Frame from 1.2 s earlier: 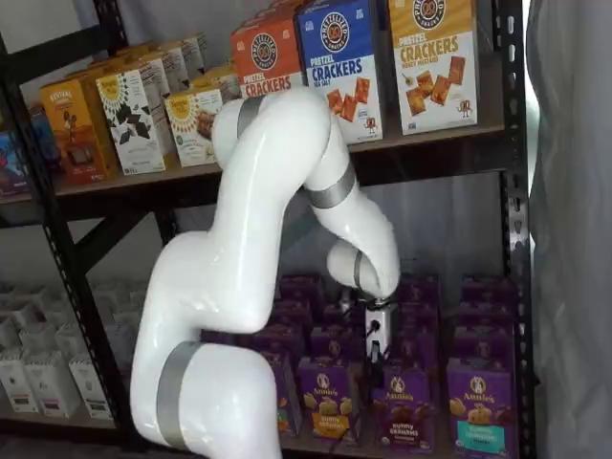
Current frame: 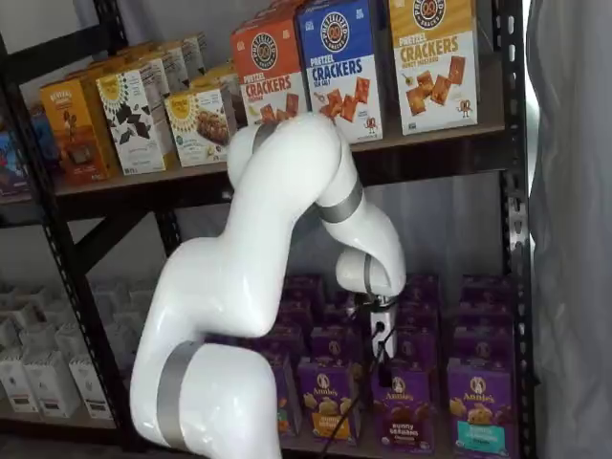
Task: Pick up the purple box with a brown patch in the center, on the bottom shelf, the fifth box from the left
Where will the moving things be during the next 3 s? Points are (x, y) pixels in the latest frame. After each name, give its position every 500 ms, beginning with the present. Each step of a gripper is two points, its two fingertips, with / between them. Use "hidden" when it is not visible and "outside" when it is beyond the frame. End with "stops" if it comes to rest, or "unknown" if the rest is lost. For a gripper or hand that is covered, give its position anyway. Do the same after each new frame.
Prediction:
gripper: (386, 382)/(390, 352) (390, 391)/(393, 362) (390, 392)/(393, 364) (389, 390)/(392, 367) (389, 388)/(391, 370) stops

